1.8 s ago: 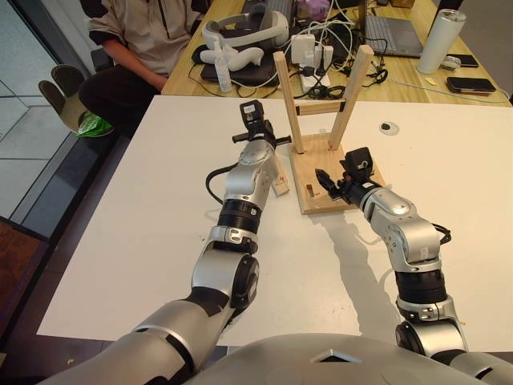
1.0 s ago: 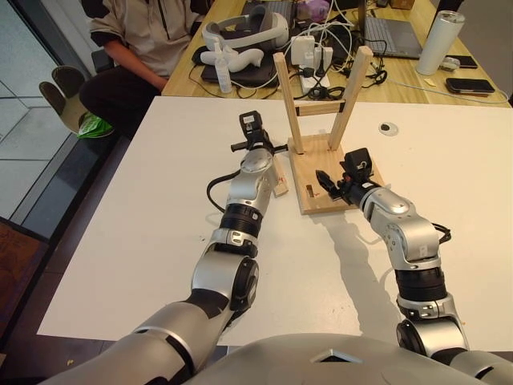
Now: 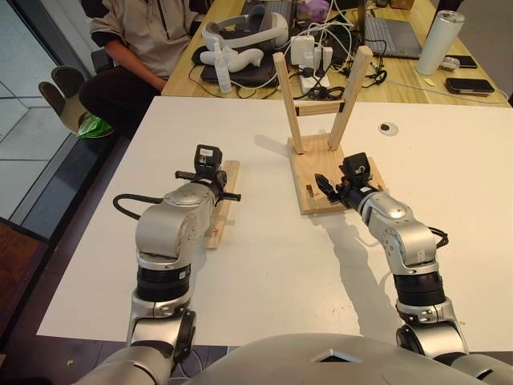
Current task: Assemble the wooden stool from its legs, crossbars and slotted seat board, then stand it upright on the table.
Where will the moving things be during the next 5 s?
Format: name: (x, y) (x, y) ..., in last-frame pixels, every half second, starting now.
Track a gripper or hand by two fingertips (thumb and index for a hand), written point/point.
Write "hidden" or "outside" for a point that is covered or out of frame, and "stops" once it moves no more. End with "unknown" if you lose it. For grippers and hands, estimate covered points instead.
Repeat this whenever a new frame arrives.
wooden leg marked 4: (222, 204) (256, 208) (260, 204) stops
left gripper: (209, 175)/(220, 177) (244, 177)/(254, 180) (252, 176)/(262, 179) (244, 167)/(263, 172) (241, 118)/(258, 122) (239, 75)/(255, 78) (240, 66)/(256, 68) (251, 85)/(268, 87) (246, 113)/(262, 115) (244, 87)/(261, 90) (250, 83)/(266, 85)
right gripper: (316, 174)/(340, 165) (316, 174)/(340, 165) (317, 174)/(340, 165) (313, 175)/(337, 166) (314, 169)/(338, 161) (316, 167)/(340, 161) (322, 183)/(346, 179) (322, 186)/(344, 181) stops

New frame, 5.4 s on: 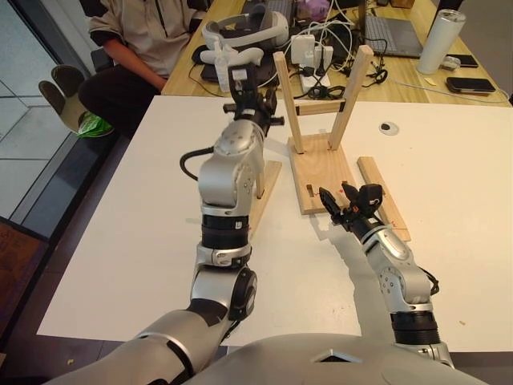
wooden leg marked 4: (257, 203) (257, 203) (257, 203) (247, 199) (241, 197) (243, 196) (232, 189) (222, 139) (217, 62) (242, 22) (293, 38)
black-tipped wooden crossbar: (256, 176) (257, 176) (256, 176) (231, 182) (216, 186) (216, 187) (208, 172) (186, 142) (157, 110) (125, 159) (103, 261)
left gripper: (255, 87)/(272, 88) (275, 119)/(291, 124) (277, 145)/(292, 152) (232, 153)/(248, 158) (216, 183)/(233, 189) (224, 207)/(240, 213) (215, 204)/(229, 209) (205, 149)/(216, 160) (201, 66)/(211, 86) (222, 28)/(230, 55) (262, 57)/(269, 85)
right gripper: (320, 187)/(342, 182) (322, 191)/(345, 186) (335, 192)/(360, 186) (343, 197)/(370, 190) (339, 201)/(366, 195) (338, 202)/(365, 196) (338, 202)/(364, 196) (343, 159)/(360, 157) (352, 88)/(352, 93) (363, 27)/(351, 43) (372, 0)/(355, 29)

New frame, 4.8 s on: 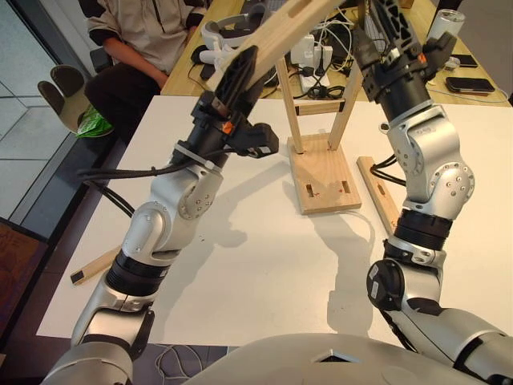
wooden leg marked 4: (282, 30) (309, 48) (315, 62) (313, 82) (316, 127) (312, 146) (312, 146) (317, 144) (347, 135) (390, 150) (372, 147)
black-tipped wooden crossbar: (103, 261) (103, 261) (103, 261) (103, 261) (71, 86) (262, 110) (271, 126) (282, 137) (312, 132) (355, 147) (332, 158)
left gripper: (256, 46)/(264, 75) (272, 75)/(278, 100) (274, 87)/(280, 112) (273, 92)/(284, 124) (283, 138)/(296, 169) (256, 97)/(290, 123) (248, 88)/(283, 115) (238, 80)/(275, 107) (218, 80)/(259, 100) (197, 90)/(238, 99) (193, 101)/(231, 103)
right gripper: (374, 0)/(355, 26) (370, 0)/(356, 34) (367, 10)/(360, 42) (355, 27)/(353, 58) (336, 82)/(340, 101) (324, 103)/(337, 118) (323, 104)/(337, 119) (328, 102)/(343, 117) (361, 94)/(377, 109) (408, 113)/(425, 126) (375, 112)/(396, 121)
hand on the left: (170, 79)/(170, 90) outside (98, 178)/(98, 192) (101, 245)/(107, 265) (19, 51)/(67, 59) (220, 55)/(238, 66) (248, 125)/(268, 135) (234, 188)/(250, 199) (95, 203)/(88, 221) (126, 151)/(121, 169) (135, 126)/(133, 142)
hand on the right: outside outside outside outside (133, 90)/(142, 111) (317, 118)/(330, 148) (301, 121)/(314, 150) (247, 129)/(258, 156) (84, 152)/(90, 168) outside outside

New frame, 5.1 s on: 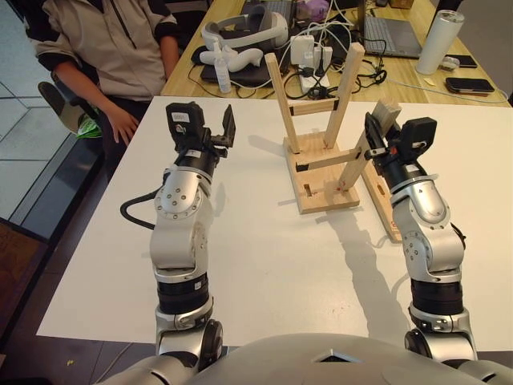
wooden leg marked 4: (368, 146) (374, 149) (374, 148) (374, 148) (374, 148) (376, 151) stops
slotted wooden leg: (383, 198) (383, 198) (383, 198) (383, 198) (383, 198) (383, 198) (383, 198) (383, 198) (383, 198) (389, 190) (398, 178)
right gripper: (368, 112)/(390, 120) (380, 118)/(402, 127) (379, 116)/(402, 125) (381, 115)/(403, 124) (379, 114)/(402, 124) (376, 108)/(401, 111) (377, 133)/(403, 136) (379, 167)/(406, 169) (380, 200)/(408, 202) (381, 206)/(406, 208) (391, 192)/(411, 196)
hand on the left: (137, 121)/(135, 136) (155, 100)/(152, 113) stops

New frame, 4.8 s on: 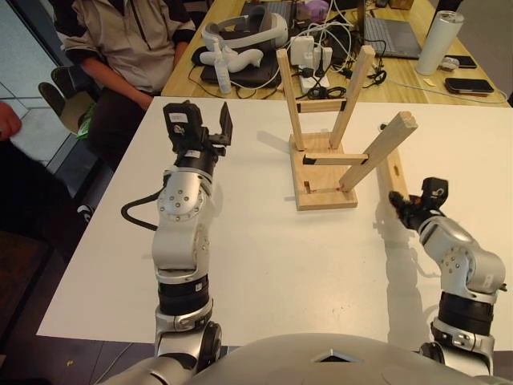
wooden leg marked 4: (378, 152) (378, 152) (378, 152) (378, 152) (378, 152) (378, 152) (378, 152) (378, 152) (378, 152) (368, 155) (363, 156)
black-tipped wooden crossbar: (336, 160) (336, 160) (336, 160) (336, 160) (336, 160) (336, 160) (336, 160) (336, 160) (336, 160) (326, 160) (320, 160)
slotted wooden leg: (398, 178) hidden hidden (293, 56) (295, 59) (271, 40) (232, 99) (247, 144) (261, 152) (259, 154) (266, 151)
left gripper: (188, 100)/(225, 102) outside outside (228, 0)/(256, 0) (242, 0)/(266, 2) (203, 0)/(229, 0) (196, 72)/(219, 68) (216, 123)/(235, 116) (228, 132)/(247, 126) (230, 133)/(247, 127) (243, 126)/(260, 123)
right gripper: (391, 192)/(411, 196) outside outside (313, 102)/(337, 71) (313, 105)/(336, 75) (305, 121)/(336, 68) outside (427, 139)/(473, 154) (405, 146)/(448, 160) (385, 154)/(425, 164) (398, 135)/(441, 149)
hand on the left: (155, 99)/(153, 111) outside outside outside outside (84, 16)/(79, 18) (93, 8)/(86, 13) (104, 6)/(87, 3) (104, 10)/(84, 7) (125, 34)/(125, 39) (148, 49)/(153, 58)
hand on the right: outside outside outside outside outside outside (98, 2)/(91, 10) outside outside (142, 44)/(130, 51) outside

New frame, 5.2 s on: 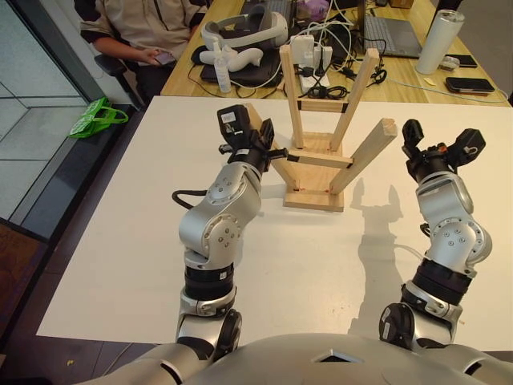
slotted wooden leg: (271, 148) (272, 148) (278, 149) (282, 149) (279, 148) (281, 148) (284, 148) (283, 148) (281, 146) stops
wooden leg pair with crossbar: (325, 101) (324, 102) (330, 104) (334, 105) stops
left gripper: (252, 121)/(269, 120) (258, 123)/(276, 124) (266, 124)/(284, 125) (272, 127)/(290, 129) (272, 140)/(289, 142) (276, 142)/(294, 145) (278, 140)/(299, 145) (264, 101)/(293, 106) (253, 54)/(286, 55) outside outside
right gripper: (412, 120)/(457, 138) (422, 99)/(471, 118) (418, 90)/(470, 107) (414, 83)/(468, 98) (412, 82)/(466, 96) (412, 82)/(466, 96) (412, 81)/(466, 96) (404, 107)/(453, 117) (384, 154)/(423, 157) (362, 176)/(397, 177) (349, 188)/(381, 189)
hand on the left: (158, 53)/(161, 63) (152, 52)/(157, 63) (133, 25)/(125, 30) (117, 3)/(98, 5) (114, 2)/(94, 4) (107, 7)/(93, 16) (98, 15)/(90, 29) (97, 22)/(84, 32) (100, 26)/(82, 29) (101, 20)/(81, 19) (102, 17)/(81, 13)

